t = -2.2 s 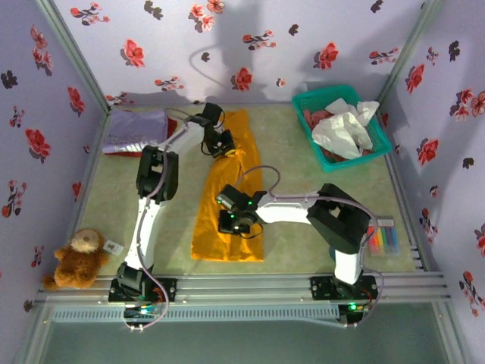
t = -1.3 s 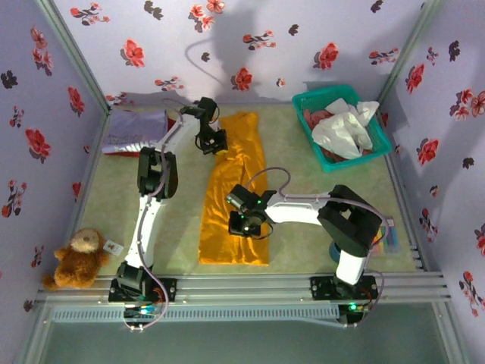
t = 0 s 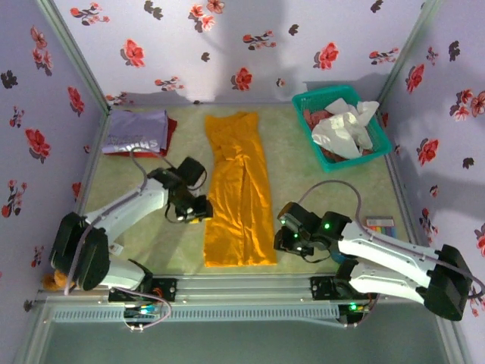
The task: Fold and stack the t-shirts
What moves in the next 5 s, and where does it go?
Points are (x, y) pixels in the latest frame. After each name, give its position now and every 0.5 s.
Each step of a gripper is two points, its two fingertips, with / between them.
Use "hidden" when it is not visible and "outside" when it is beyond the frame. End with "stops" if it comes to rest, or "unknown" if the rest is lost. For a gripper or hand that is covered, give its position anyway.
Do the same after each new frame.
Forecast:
orange t-shirt: (239, 193) (239, 193) (239, 193) (238, 196) (238, 188) (237, 174) (236, 170) stops
robot's left gripper: (201, 219)/(209, 217) (199, 254)/(209, 252) (211, 257)/(215, 256) (214, 266)/(214, 266) (217, 238)/(217, 238) (218, 188)/(218, 188) (214, 176)/(214, 176) (205, 173)/(213, 167) (214, 180)/(223, 174) (224, 183)/(234, 179) (226, 182)/(227, 182)
robot's right gripper: (278, 245)/(288, 247) (272, 251)/(283, 254) (267, 256)/(276, 258) (272, 262)/(272, 262) (275, 236)/(275, 236) (268, 191)/(269, 191) (264, 175)/(264, 175) (262, 169)/(274, 174) (263, 180)/(276, 185) (261, 196)/(273, 201) (256, 199)/(268, 205)

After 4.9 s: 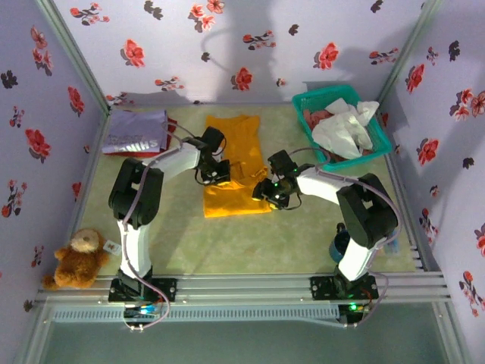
robot's left gripper: (227, 183)/(228, 182) (224, 172)/(235, 171) (227, 180)/(239, 182) (231, 178)/(244, 182) (234, 183)/(243, 187) (235, 177)/(235, 177) (222, 159)/(231, 163) (206, 170)/(212, 172) (210, 173)/(215, 174) (208, 174)/(208, 174) (210, 174)/(211, 174)

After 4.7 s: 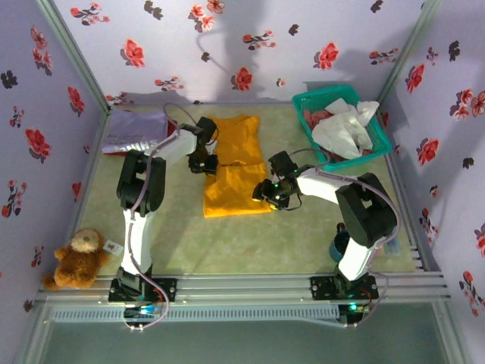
orange t-shirt: (236, 168) (234, 168) (233, 167) (232, 167) (231, 167) (237, 180) (246, 200) stops
robot's left gripper: (207, 174)/(211, 174) (209, 174)/(210, 174) (205, 167)/(206, 167) (195, 169)/(203, 165) (206, 194)/(207, 193) (210, 212)/(211, 212) (207, 243)/(214, 242) (200, 247)/(212, 245) (200, 247)/(210, 246) (204, 246)/(207, 246) (209, 242)/(209, 242)
robot's right gripper: (256, 199)/(267, 205) (256, 200)/(267, 205) (255, 199)/(266, 205) (263, 200)/(276, 205) (257, 192)/(259, 193) (256, 209)/(258, 210) (280, 242)/(286, 244) (279, 246)/(290, 252) (267, 248)/(277, 253) (272, 251)/(275, 253) (268, 242)/(277, 246)

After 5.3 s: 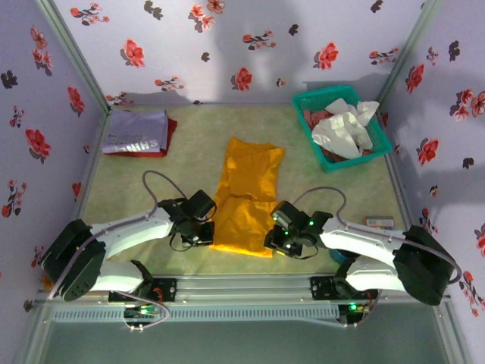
orange t-shirt: (246, 200) (248, 201) (253, 206) (257, 202) (257, 191) (256, 185) (253, 178) (251, 169) (251, 170) (251, 176) (250, 197)
robot's left gripper: (209, 242)/(210, 242) (209, 244)/(210, 244) (220, 259)/(221, 259) (234, 229)/(235, 229) (226, 189)/(226, 189) (228, 168)/(229, 168) (226, 153)/(227, 153) (221, 144)/(228, 136) (224, 150)/(231, 146) (226, 191)/(233, 188) (224, 228)/(234, 225)
robot's right gripper: (268, 246)/(278, 250) (271, 251)/(271, 251) (285, 260)/(286, 260) (292, 242)/(292, 242) (293, 195)/(293, 195) (292, 173)/(292, 173) (284, 155)/(284, 156) (277, 140)/(285, 145) (264, 160)/(272, 164) (266, 186)/(274, 189) (269, 203)/(284, 207)

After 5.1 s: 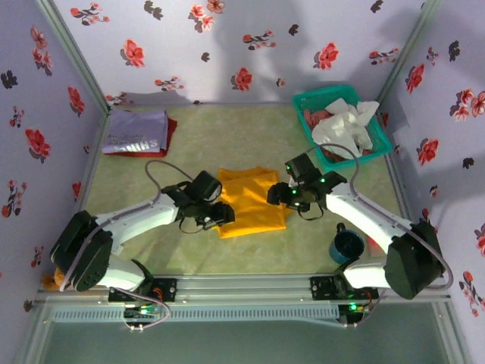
robot's left gripper: (221, 224)/(232, 220) (209, 193)/(221, 189) (211, 189)/(222, 187) (218, 185)/(219, 185) (219, 185)/(219, 185) (224, 176)/(224, 176) (234, 161)/(234, 161) (221, 176)/(221, 176) stops
robot's right gripper: (272, 200)/(289, 204) (275, 210)/(291, 211) (275, 211)/(289, 211) (281, 210)/(282, 210) (280, 205)/(281, 205) (277, 220)/(278, 220) (273, 220)/(274, 220) (272, 219)/(277, 220) (277, 188)/(287, 191) (279, 188)/(285, 189) (277, 185)/(278, 185)

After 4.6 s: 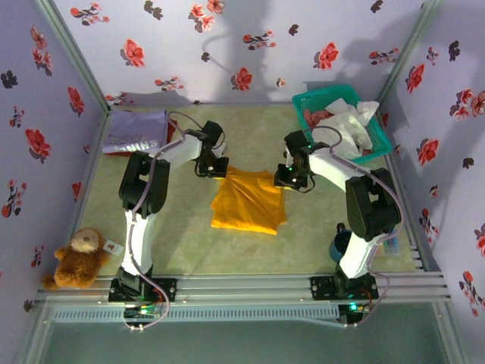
orange t-shirt: (249, 200) (252, 198) (255, 196) (255, 194) (254, 192) (253, 193) stops
robot's left gripper: (223, 178)/(223, 178) (223, 178)/(223, 178) (225, 179)/(225, 179) (225, 166)/(226, 166) (222, 169)/(222, 169) (217, 162)/(227, 161) (256, 187)/(265, 189) (259, 190)/(269, 192) (271, 195)/(281, 196) (276, 199)/(278, 199) (274, 194)/(274, 194)
robot's right gripper: (278, 185)/(285, 187) (277, 183)/(278, 183) (279, 166)/(279, 166) (279, 170)/(279, 170) (277, 170)/(281, 171) (284, 165)/(295, 168) (290, 202)/(297, 204) (289, 204)/(290, 204) (289, 207)/(289, 207) (290, 208)/(290, 208) (287, 202)/(288, 202)

